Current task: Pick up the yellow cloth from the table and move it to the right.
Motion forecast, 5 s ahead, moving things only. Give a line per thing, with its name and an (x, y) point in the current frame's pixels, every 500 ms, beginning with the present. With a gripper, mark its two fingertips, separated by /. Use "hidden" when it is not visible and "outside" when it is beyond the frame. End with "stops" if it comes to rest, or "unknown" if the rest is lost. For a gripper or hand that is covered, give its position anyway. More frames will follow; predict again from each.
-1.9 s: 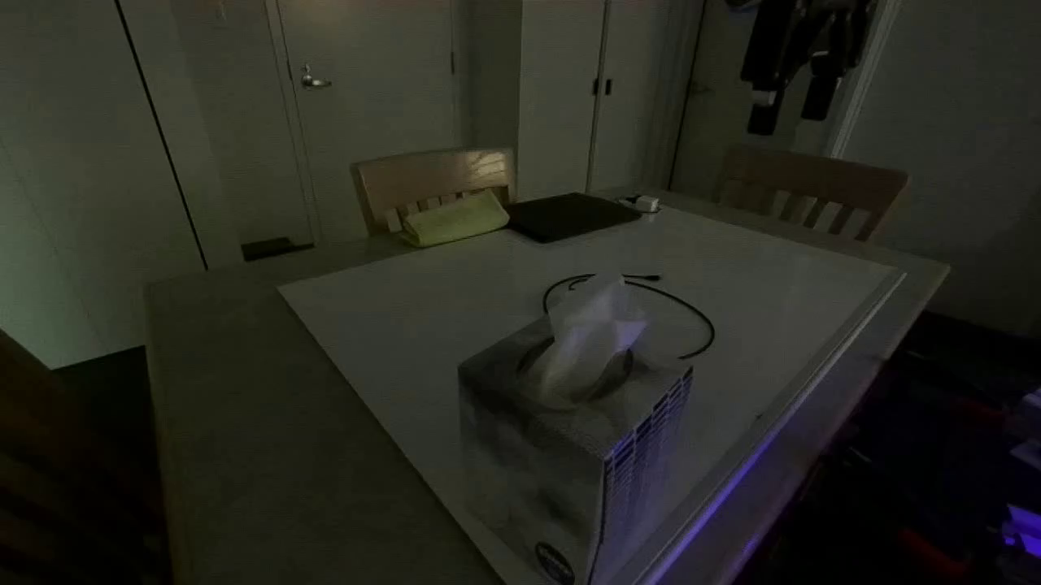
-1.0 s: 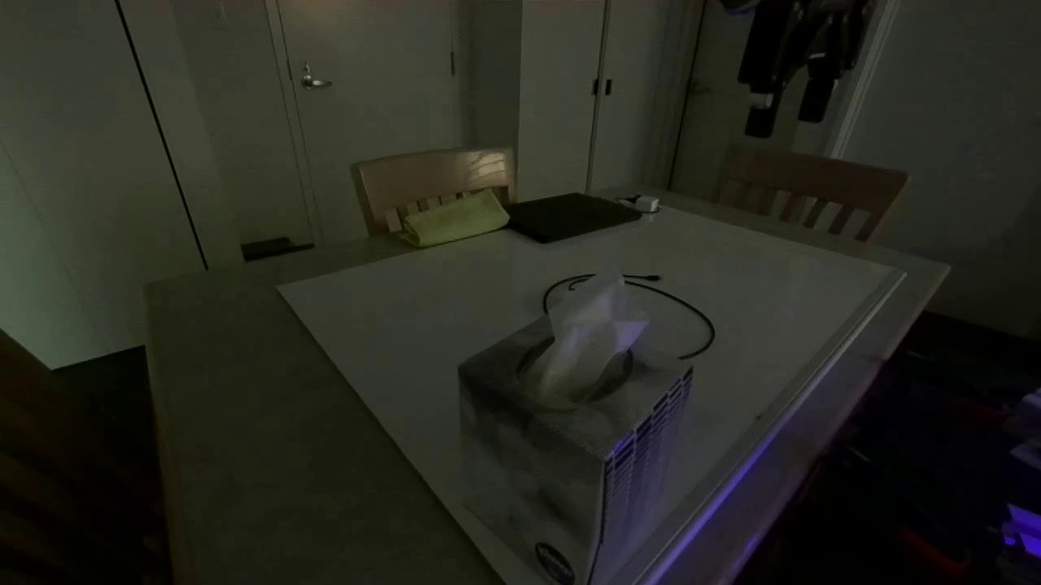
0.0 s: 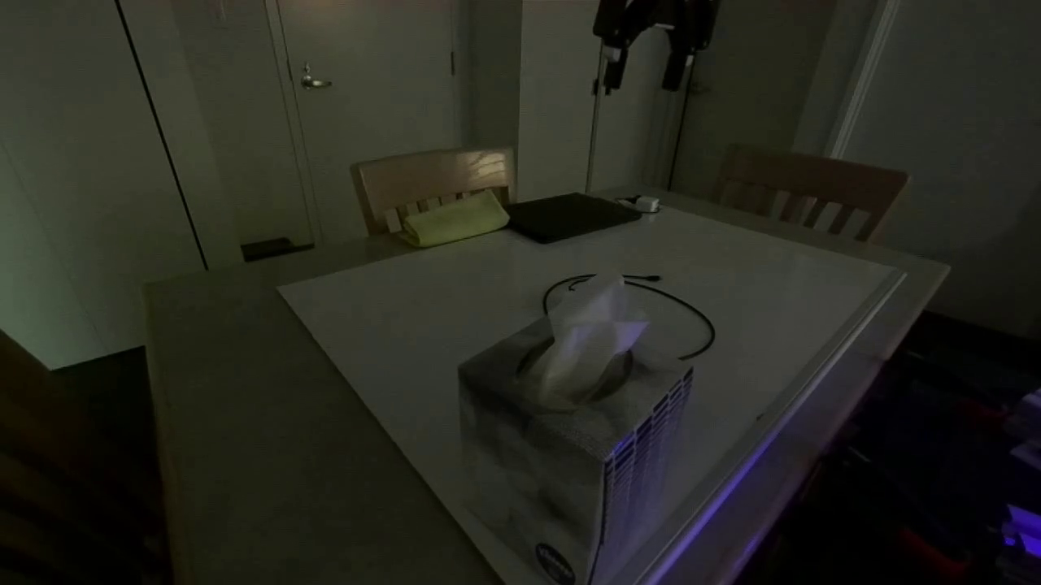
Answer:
gripper: (666, 87)/(614, 85) (647, 97)/(596, 95) (620, 109)/(564, 99) (560, 139)/(504, 117) (524, 135)/(469, 103) (532, 131)/(478, 98) (529, 127)/(479, 97) (517, 132)/(467, 103) (513, 145)/(466, 116) (510, 164)/(465, 141) (496, 177)/(454, 155)

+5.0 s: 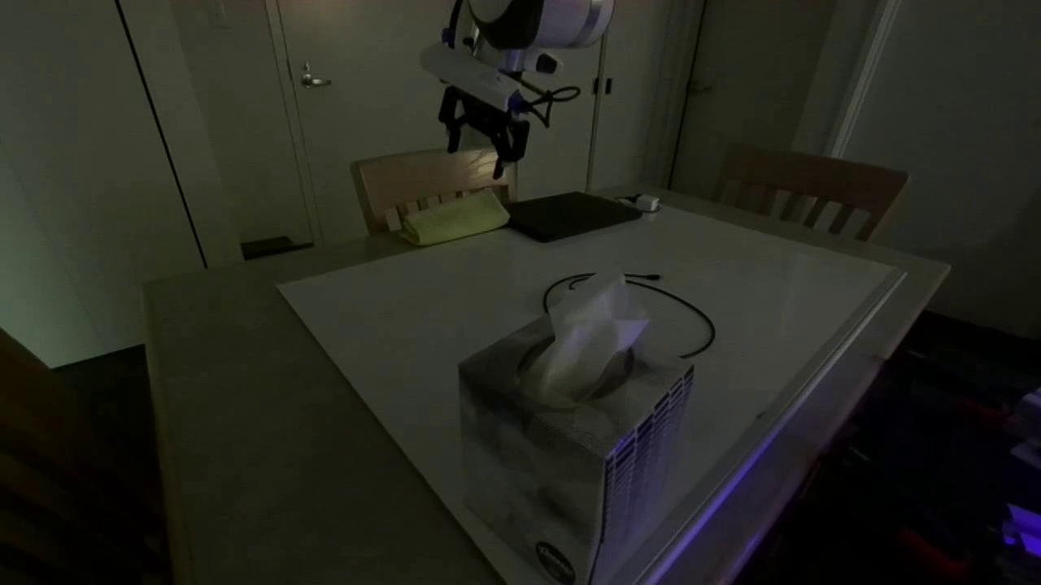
gripper: (496, 177)/(454, 155) (483, 186)/(445, 159) (473, 194)/(437, 163) (474, 199)/(441, 168) (485, 199)/(452, 169) (493, 223)/(462, 194) (489, 233)/(461, 202) (477, 230)/(452, 199) stops

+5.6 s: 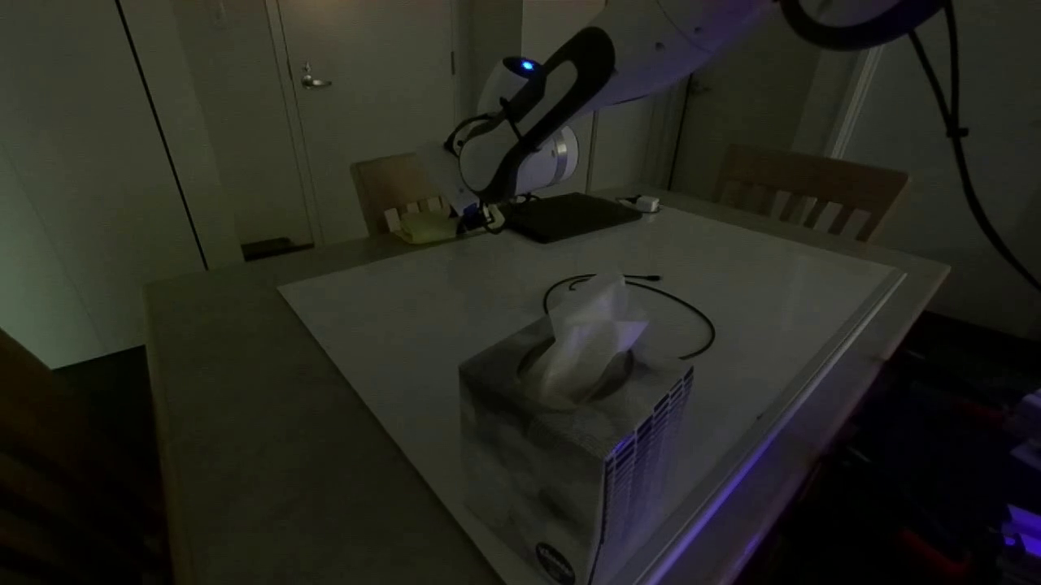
yellow cloth: (452, 219) (446, 219) (433, 224) (411, 233) (402, 244) (428, 223) (454, 203) (505, 174) (535, 159) (567, 146) (617, 143)
gripper: (460, 233)/(452, 222) (454, 228)/(451, 225) (441, 229)/(438, 226) (418, 232)/(415, 229) (412, 242)/(408, 238) (454, 192)/(450, 189) (461, 189)/(458, 186) (507, 165)/(504, 162) (534, 151)/(532, 148) (564, 141)/(563, 138) (611, 140)/(611, 137)

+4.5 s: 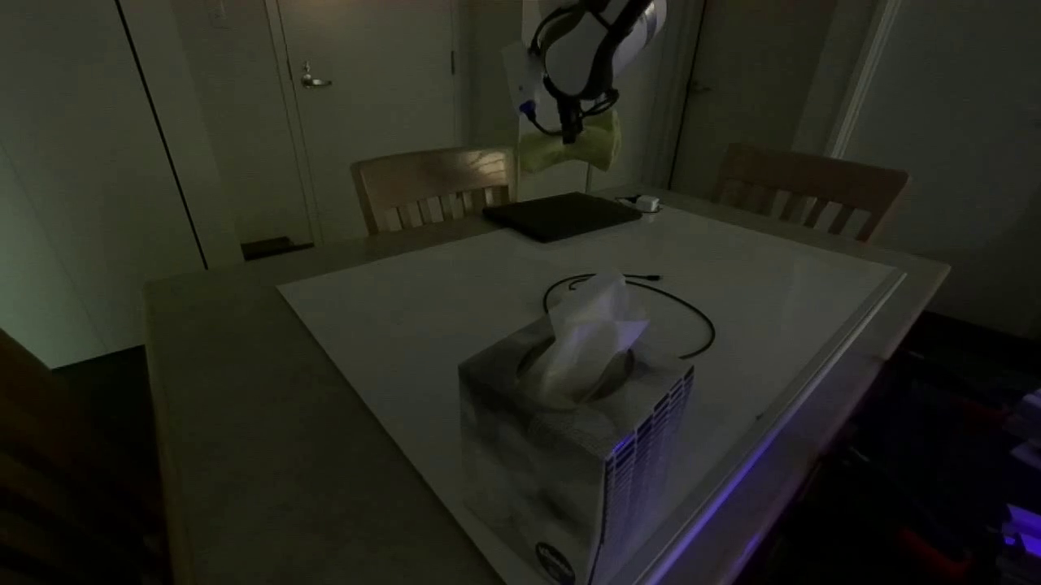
yellow cloth: (569, 145) (620, 143) (658, 139) (661, 169) (654, 190) (662, 203) (689, 210) (716, 216) (743, 215) (732, 210) (716, 211)
gripper: (567, 141)/(566, 137) (615, 139)/(615, 136) (651, 132)/(652, 129) (654, 162)/(654, 159) (653, 184)/(653, 182) (645, 185)/(645, 184) (657, 196)/(657, 194) (701, 205)/(702, 204) (746, 207)/(748, 206) (730, 189)/(732, 187) (714, 196)/(716, 194)

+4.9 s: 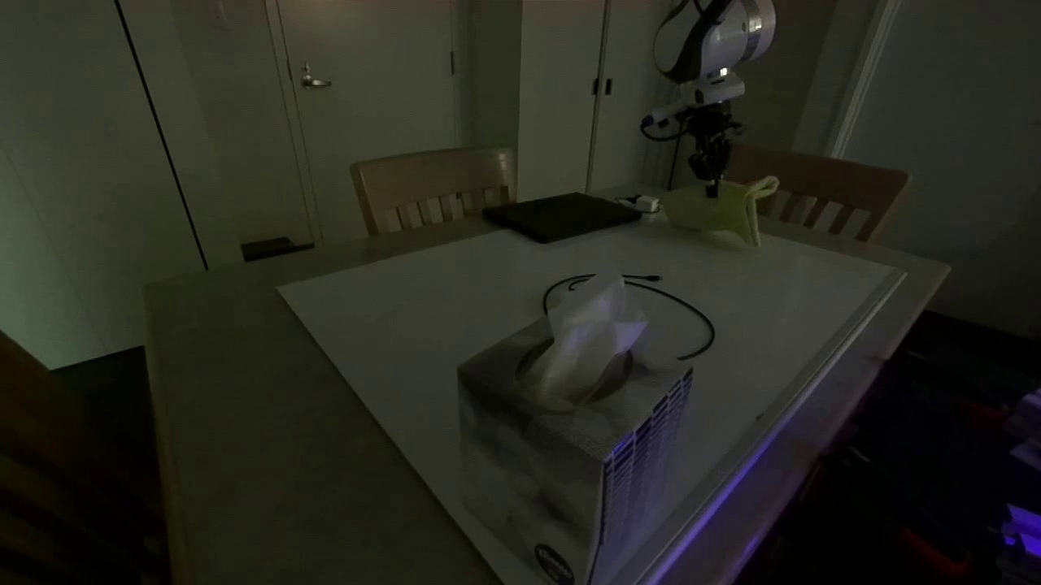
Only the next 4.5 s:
yellow cloth: (717, 210) (712, 223) (737, 232) (738, 223) (732, 220) (718, 221) stops
gripper: (714, 196)/(716, 194) (705, 217)/(706, 216) (728, 225)/(730, 225) (732, 214)/(734, 213) (726, 213)/(729, 212) (704, 226)/(706, 224) (701, 222)/(702, 220) (704, 218)/(707, 211) (699, 199)/(717, 186) unknown

